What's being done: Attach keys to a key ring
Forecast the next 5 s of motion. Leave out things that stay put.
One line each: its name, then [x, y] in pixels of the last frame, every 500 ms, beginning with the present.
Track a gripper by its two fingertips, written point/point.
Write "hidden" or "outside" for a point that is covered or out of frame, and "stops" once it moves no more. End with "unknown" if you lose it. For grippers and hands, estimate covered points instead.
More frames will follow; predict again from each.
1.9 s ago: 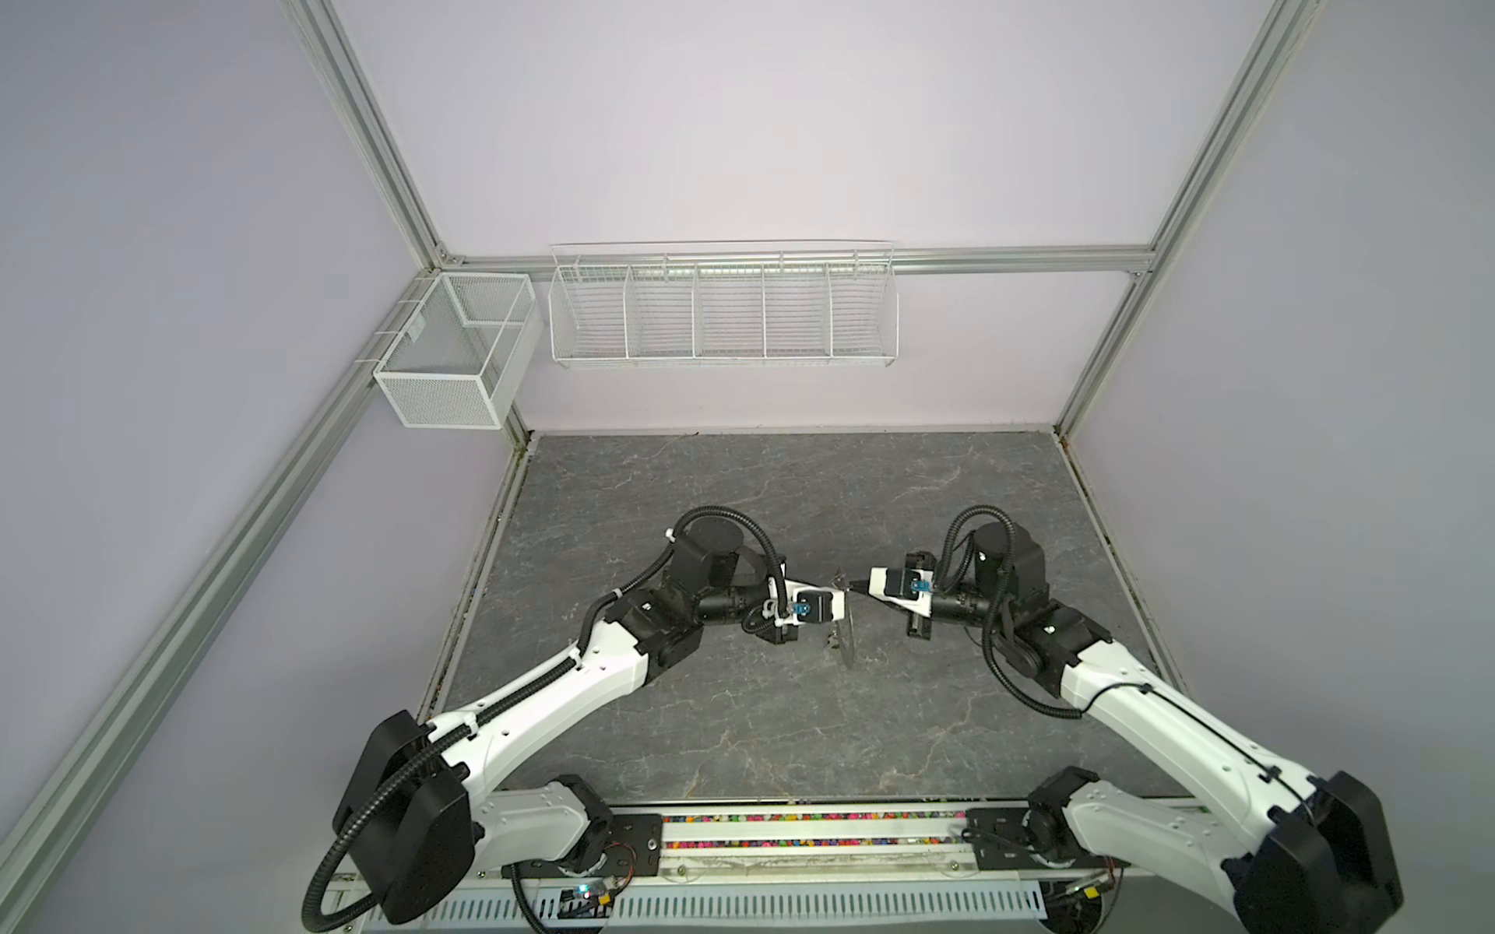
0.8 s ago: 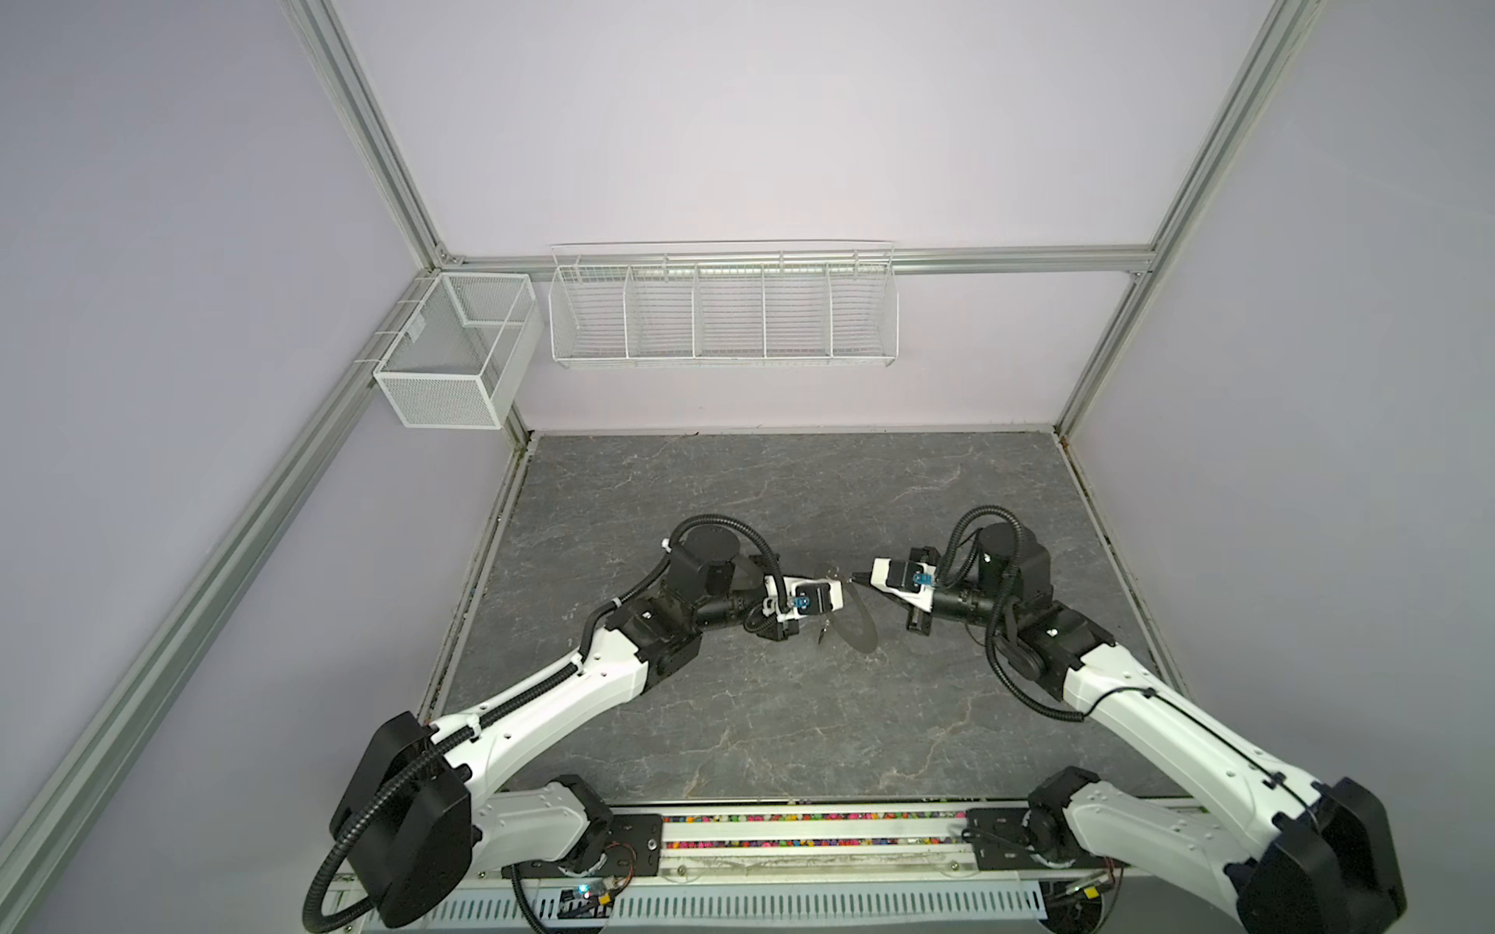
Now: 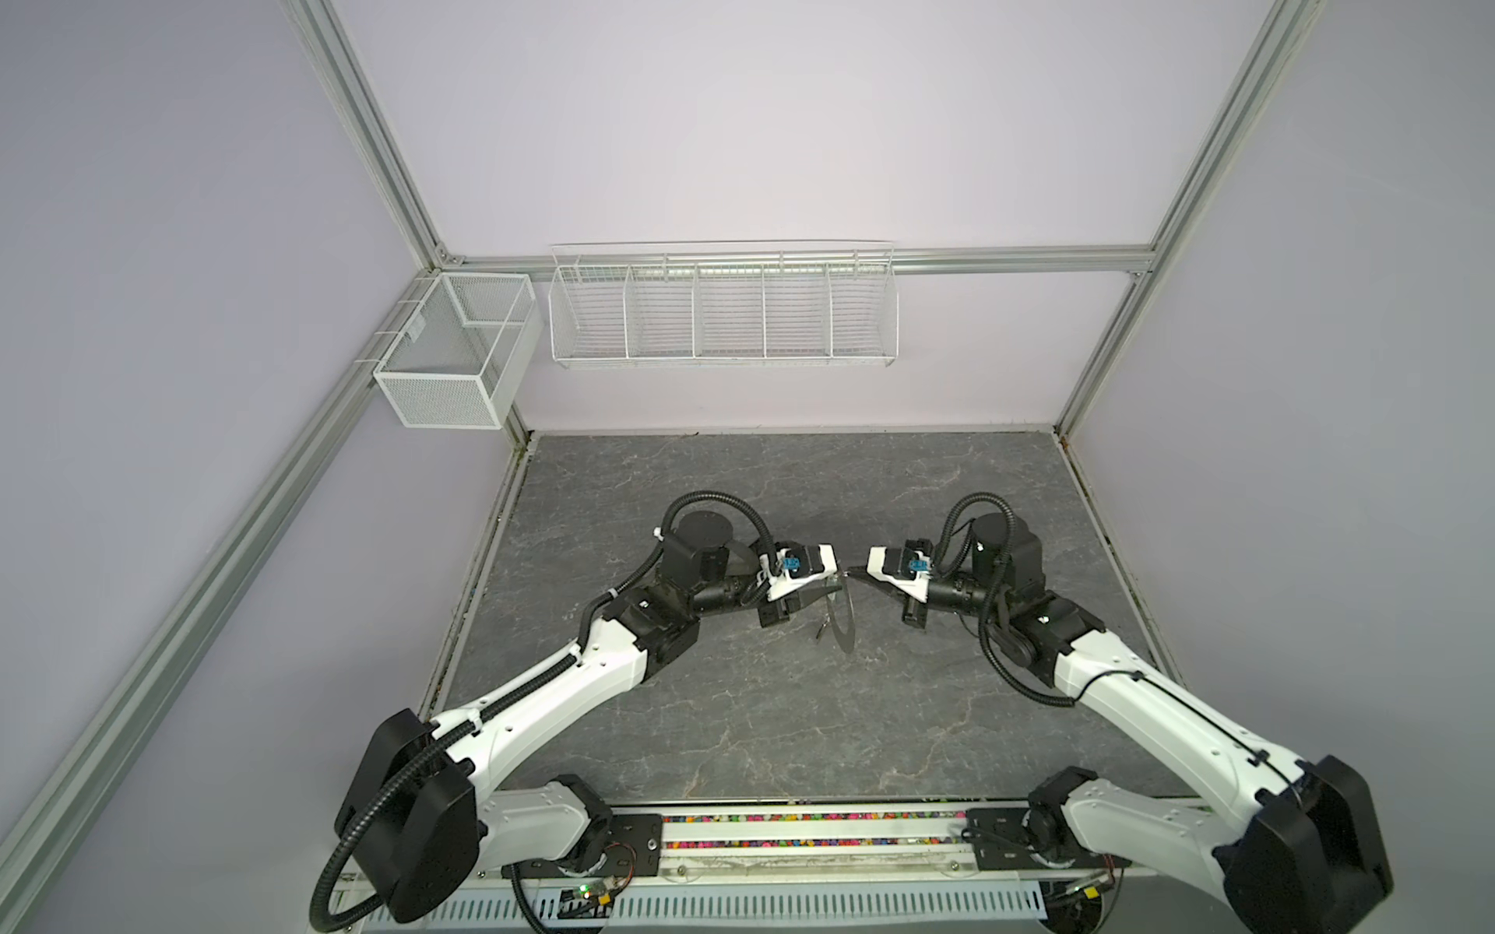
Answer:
metal key ring plate: [841, 616] [839, 608] [841, 603] [839, 596] [833, 581] [836, 592] [835, 594] [833, 586] [834, 584] stops
key with black tag: [818, 630] [824, 619] [837, 623] [835, 623] [826, 605] stops
robot's left gripper: [831, 557]/[838, 585] [837, 560]/[841, 573] [840, 569]/[841, 570] [840, 559]/[840, 560] [839, 550]/[839, 551] [840, 553]/[841, 554] [841, 559]/[842, 560] [841, 560]/[842, 561] [819, 546]/[827, 567] [820, 555]/[831, 582] [823, 553]/[824, 554]

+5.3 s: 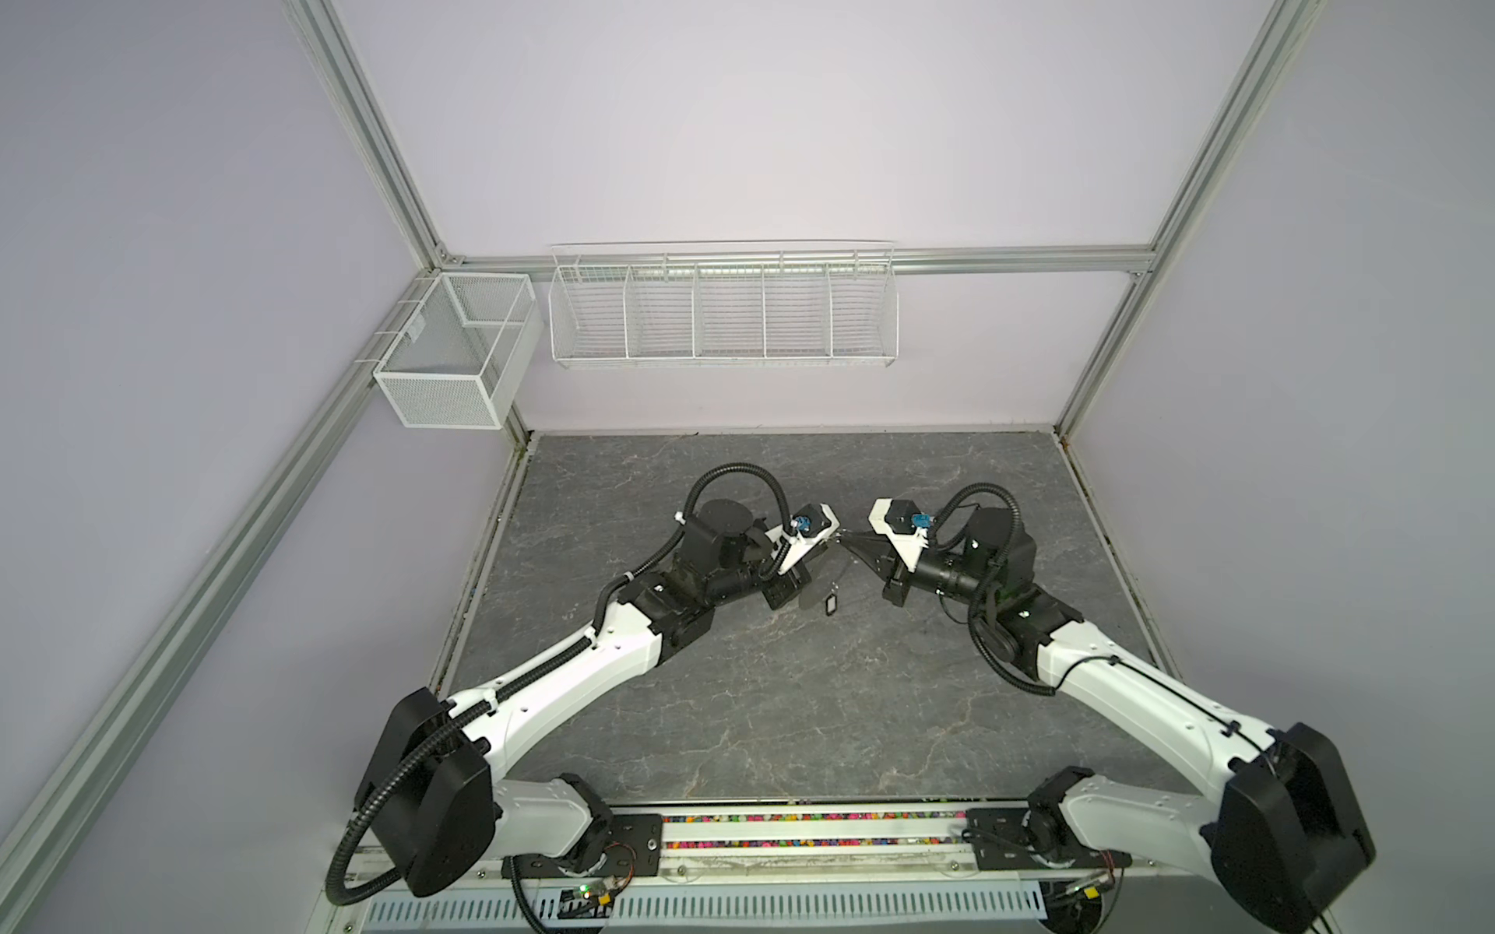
robot's left gripper: [822, 546]/[823, 547] [820, 537]/[821, 538] [785, 520]/[799, 541] [815, 541]/[821, 559] [822, 548]/[823, 550] [834, 532]/[834, 534] [837, 550]/[838, 551] [837, 555]/[837, 557] [839, 559]/[840, 560] [833, 560]/[836, 569] [807, 553]/[818, 579]

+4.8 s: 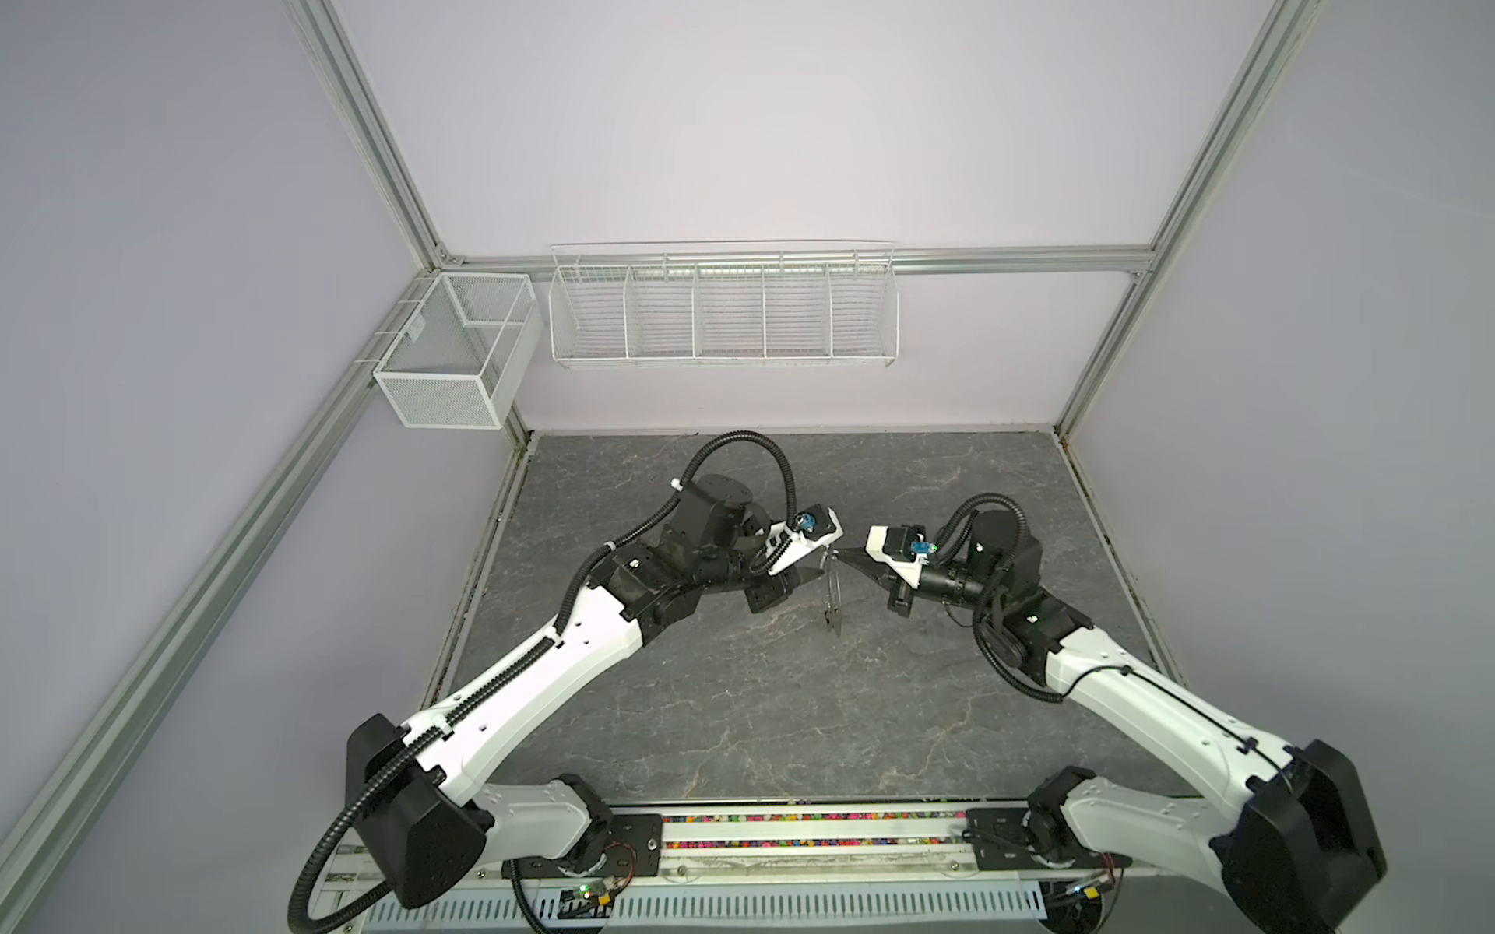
metal key ring plate: [832, 591] [830, 580] [828, 570] [826, 562] [823, 557] [835, 549] [835, 546] [814, 571] [823, 583] [831, 579] [835, 578]
key with black tag: [829, 616] [830, 606] [831, 596] [832, 588] [836, 584] [850, 579] [830, 559] [820, 606] [830, 626] [827, 606] [809, 605]
key with green tag: [825, 563] [825, 552] [826, 541] [827, 532] hidden hidden [834, 516] [822, 534] [816, 559] stops
robot's left gripper: [809, 546]/[819, 572] [810, 542]/[822, 564] [820, 541]/[831, 559] [822, 529]/[828, 537] [822, 527]/[823, 528] [826, 526]/[826, 527] [806, 518]/[820, 538] [802, 526]/[810, 544] [815, 539]/[820, 552] [820, 540]/[821, 541] [830, 533]/[831, 534]
robot's right gripper: [836, 555]/[837, 553] [836, 541]/[836, 539] [836, 526]/[837, 524] [836, 522]/[836, 521] [837, 513]/[838, 512] [841, 503]/[842, 502] [844, 502]/[844, 501] [829, 528]/[830, 527] [825, 543]/[825, 541] [826, 545]/[829, 531] [848, 551]/[851, 534]

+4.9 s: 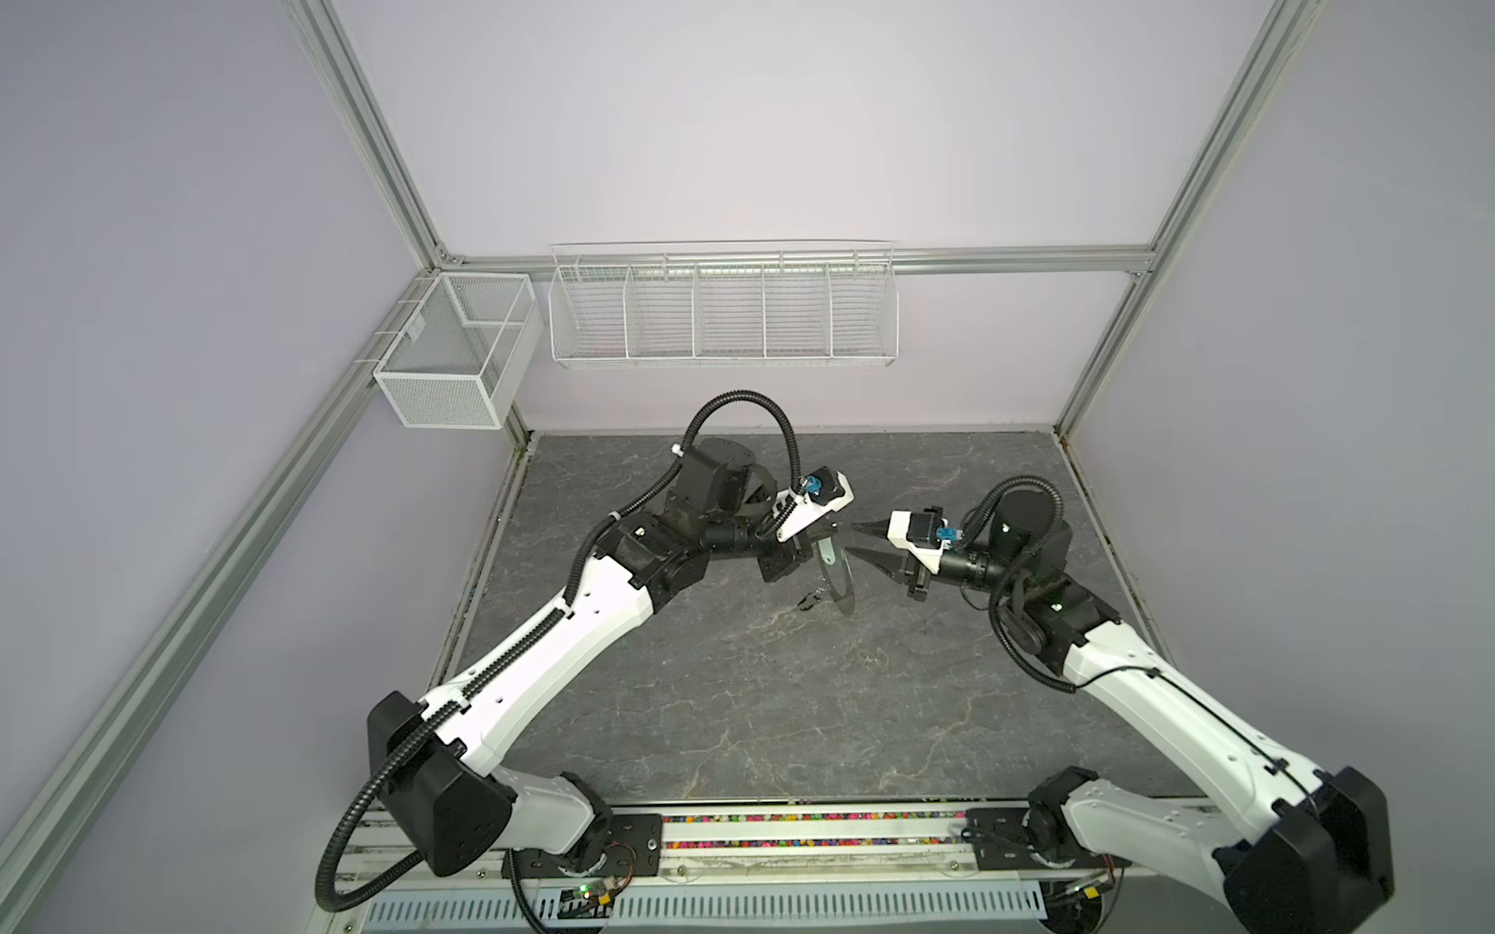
metal key ring plate: [836, 574] [833, 588] [832, 595] [830, 594] [828, 582] [827, 569] [828, 556] [829, 543] [831, 538] [829, 551] [822, 565]
key with black tag: [808, 600] [812, 618] [820, 621] [826, 612] [815, 602] [808, 595] [811, 587] [815, 579] [820, 567] [831, 573] [829, 593]
robot's left gripper: [832, 528]/[832, 529] [830, 548]/[831, 550] [835, 553]/[835, 554] [836, 556]/[836, 558] [806, 535]/[817, 561] [819, 531]/[827, 546] [822, 533]/[823, 534] [822, 521]/[822, 522] [821, 514]/[822, 515] [761, 496]/[775, 513] [799, 516]/[804, 533]
robot's right gripper: [846, 548]/[850, 529] [846, 553]/[849, 539] [841, 555]/[843, 544] [839, 554]/[839, 553] [837, 537]/[838, 535] [835, 529]/[835, 527] [834, 524]/[835, 523] [834, 505]/[834, 504] [835, 496]/[835, 495] [831, 508]/[831, 506] [827, 521]/[827, 520]

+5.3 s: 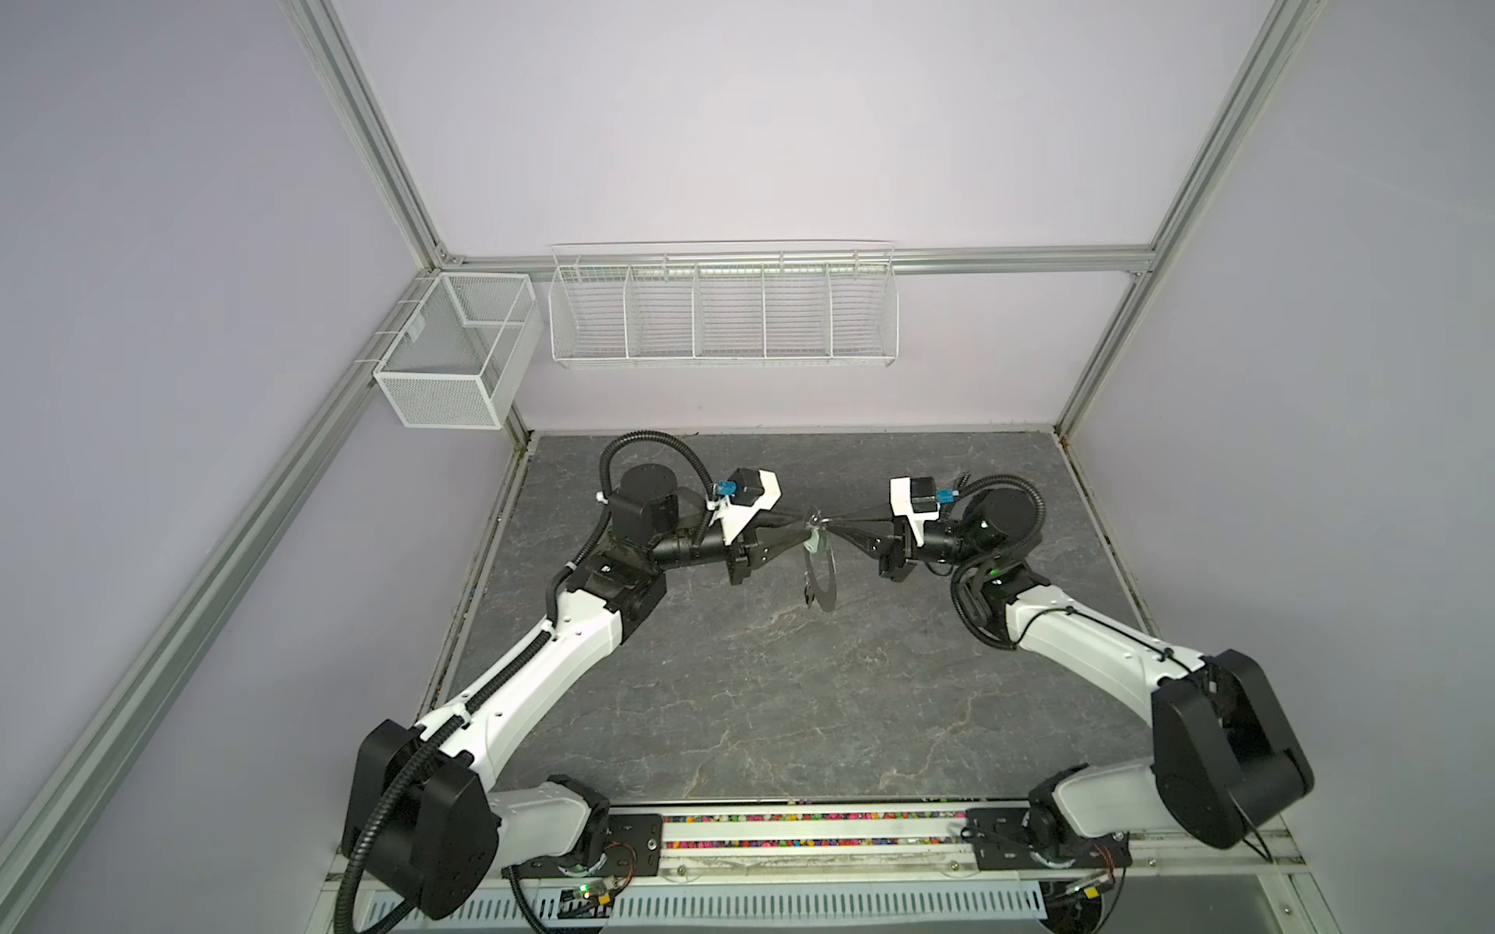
key with green tag: [811, 539] [814, 548] [810, 546] [809, 544] [811, 544] [812, 552] [813, 560] [820, 567] [820, 571] [820, 569] [817, 558]
robot's left gripper: [803, 516]/[808, 533] [810, 524]/[814, 537] [811, 519]/[815, 533] [819, 521]/[820, 525] [819, 526]/[820, 527] [825, 521]/[825, 522] [830, 543]/[830, 545] [832, 549]/[833, 550] [835, 554]/[835, 555] [831, 554]/[832, 558] [801, 526]/[811, 551]
robot's right gripper: [827, 524]/[827, 522] [824, 526]/[824, 524] [822, 527]/[822, 525] [822, 525]/[822, 523] [822, 528]/[822, 521] [839, 540]/[841, 525] [841, 547]/[843, 532] [838, 556]/[839, 541] [836, 558]/[837, 549] stops

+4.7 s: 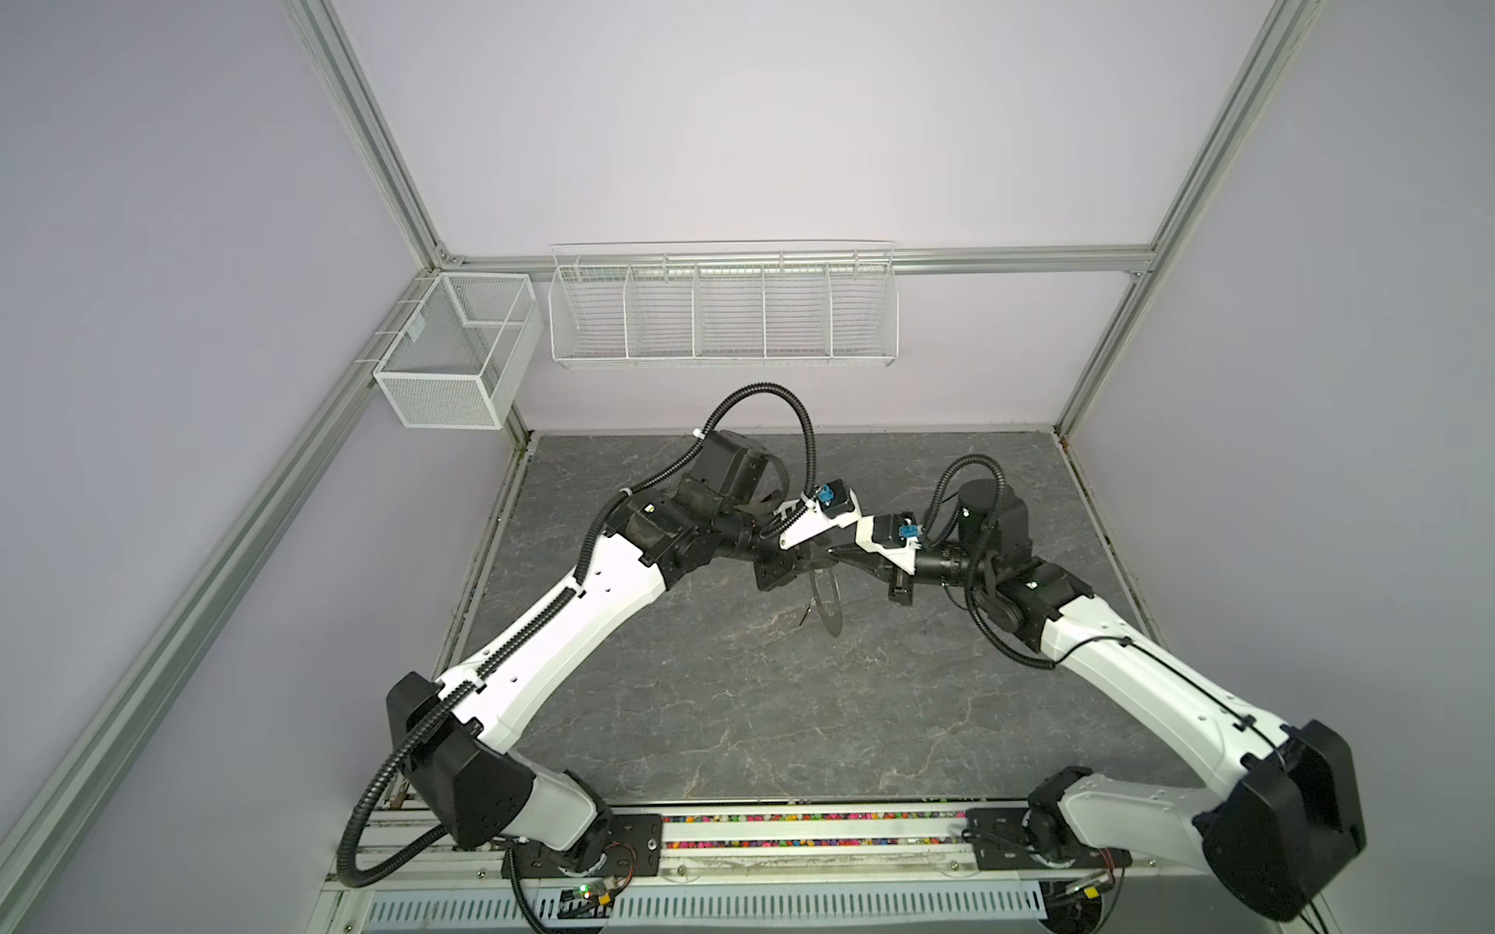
metal key ring plate: [827, 593] [824, 586] [821, 582] [819, 579] [818, 577] [808, 576] [813, 580] [815, 567] [815, 550] [816, 540] [826, 541]
key with black tag: [804, 614] [805, 606] [801, 602] [792, 601] [782, 600] [809, 592] [822, 601] [817, 592] [808, 575] [808, 572] [831, 564]
robot's left gripper: [829, 544]/[833, 561] [800, 532]/[811, 555] [806, 529]/[817, 552] [815, 527]/[826, 549] [806, 525]/[814, 547] [807, 534]/[810, 548] [811, 540]/[812, 545] [809, 536]/[809, 538] [809, 519]/[810, 521] [818, 512]/[818, 514] [826, 507]/[829, 513]
robot's right gripper: [831, 554]/[831, 553] [828, 544]/[828, 542] [825, 540]/[826, 538] [826, 532]/[826, 530] [828, 534]/[828, 533] [827, 540]/[827, 538] [827, 542]/[827, 541] [823, 533]/[823, 531] [822, 513]/[822, 512] [825, 505]/[825, 504] [828, 496]/[829, 494]

